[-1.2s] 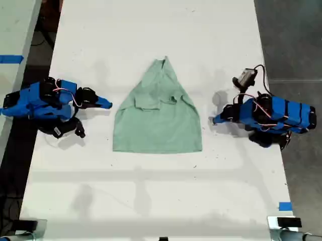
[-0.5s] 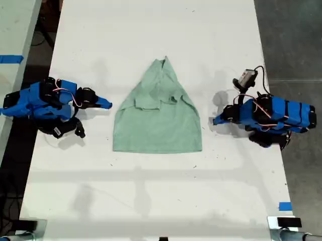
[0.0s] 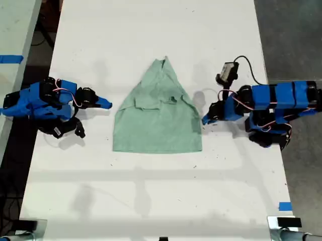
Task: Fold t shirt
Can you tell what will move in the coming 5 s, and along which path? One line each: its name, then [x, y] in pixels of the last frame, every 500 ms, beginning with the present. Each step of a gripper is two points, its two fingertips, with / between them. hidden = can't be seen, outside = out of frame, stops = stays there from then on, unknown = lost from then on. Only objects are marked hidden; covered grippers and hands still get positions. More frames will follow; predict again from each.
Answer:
robot's right gripper: [207, 120]/[209, 120] [201, 128]/[206, 128] [203, 127]/[204, 127] [184, 124]/[185, 124] [169, 130]/[170, 130] [170, 128]/[176, 127] [203, 118]/[204, 118] [212, 122]/[213, 122] stops

